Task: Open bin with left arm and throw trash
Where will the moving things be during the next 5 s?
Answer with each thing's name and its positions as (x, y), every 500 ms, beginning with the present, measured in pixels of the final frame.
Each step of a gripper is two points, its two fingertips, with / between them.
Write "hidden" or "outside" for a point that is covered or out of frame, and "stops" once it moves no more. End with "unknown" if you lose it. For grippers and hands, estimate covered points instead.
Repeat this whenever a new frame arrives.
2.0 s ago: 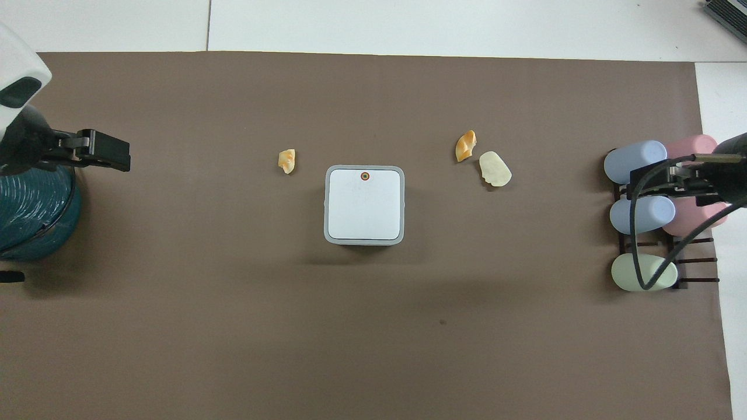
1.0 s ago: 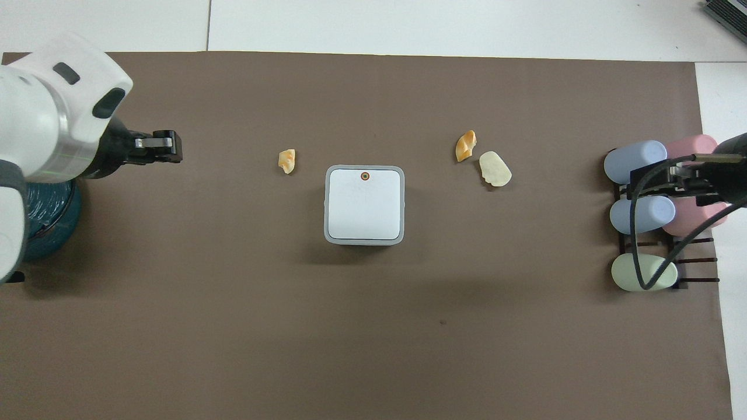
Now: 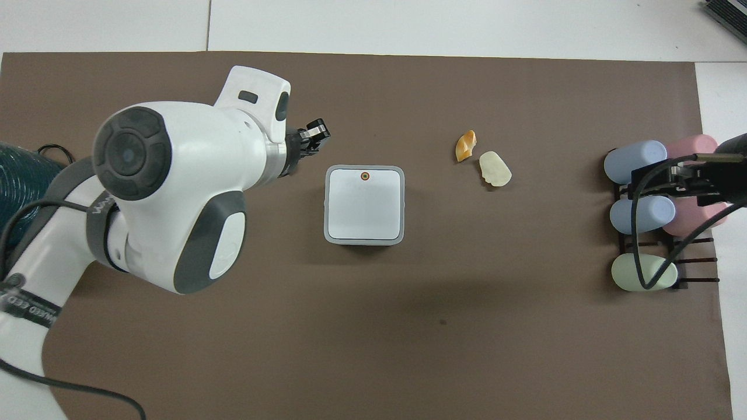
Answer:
white bin lid: (364, 204) (364, 204) (364, 204) (364, 204) (364, 205) (364, 229) stops
robot's left gripper: (330, 146)/(329, 146) (337, 156)/(336, 157) (357, 175)/(356, 176) (357, 173)/(356, 173) (304, 134)/(284, 148) (272, 109)/(241, 125) (267, 118)/(239, 122) (293, 153)/(268, 153) (295, 159)/(271, 158) (294, 155)/(271, 153) (290, 154)/(278, 153)
robot's right gripper: (700, 198)/(635, 192) (696, 196)/(631, 189) (692, 198)/(628, 190) (691, 198)/(627, 189) (690, 193)/(626, 184) (658, 165)/(599, 157) (571, 134)/(525, 131) (525, 152)/(485, 157) (500, 165)/(480, 168) (490, 157)/(485, 158) (418, 163)/(413, 163)

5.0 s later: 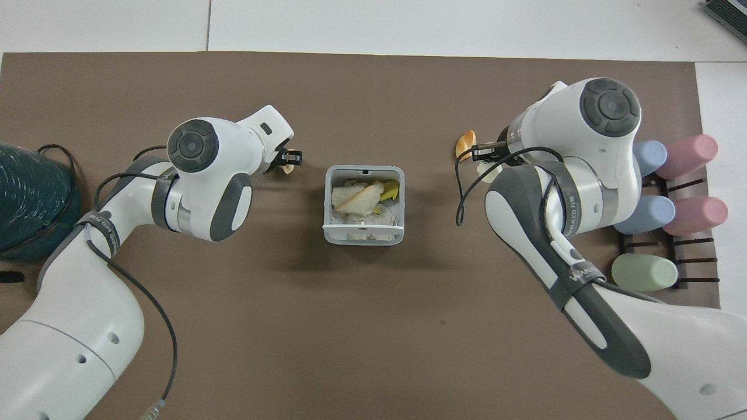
small bread scrap: (287, 162) (285, 163) (285, 163) (280, 139) (353, 186) (362, 191) (364, 189) (364, 188) (364, 188) (364, 188) hidden
orange bread crust: (466, 146) hidden hidden hidden (466, 146) (470, 144) hidden (488, 135) (436, 140) hidden hidden
pale bread piece: (491, 168) (384, 196) (381, 197) (388, 204) stops
robot's left gripper: (291, 154)/(276, 153) (285, 155)/(283, 155) (276, 141)/(275, 140) (286, 132)/(284, 132) (361, 181)/(352, 180) (355, 177)/(318, 175) (224, 148)/(182, 149) (119, 186)/(67, 185) (139, 220)/(89, 219) (142, 213)/(84, 212) (140, 203)/(75, 203)
robot's right gripper: (424, 161)/(419, 161) (390, 182)/(376, 181) (409, 181)/(363, 176) (466, 141)/(422, 136) (493, 146)/(452, 144) (490, 146)/(463, 145) (483, 145)/(463, 144) (491, 132)/(474, 131) (443, 132)/(425, 130) (384, 171)/(365, 168) (381, 195)/(357, 190)

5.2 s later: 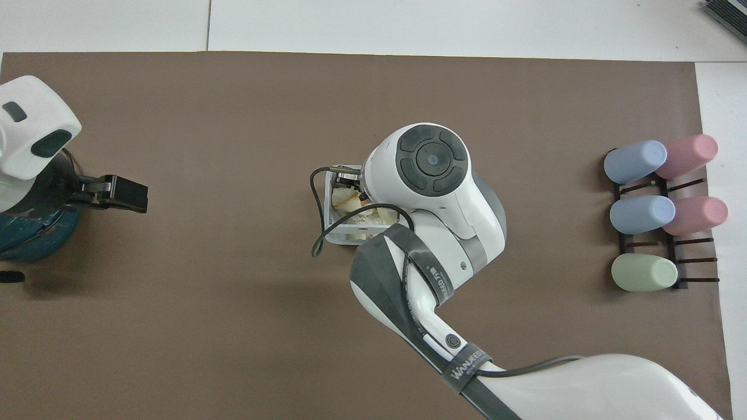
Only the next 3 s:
robot's right gripper: (386, 198)/(351, 190) (431, 169)/(383, 156) (522, 147)/(469, 134) (617, 167)/(554, 158) (685, 186)/(621, 176) (684, 196)/(620, 187) (677, 199)/(613, 191)

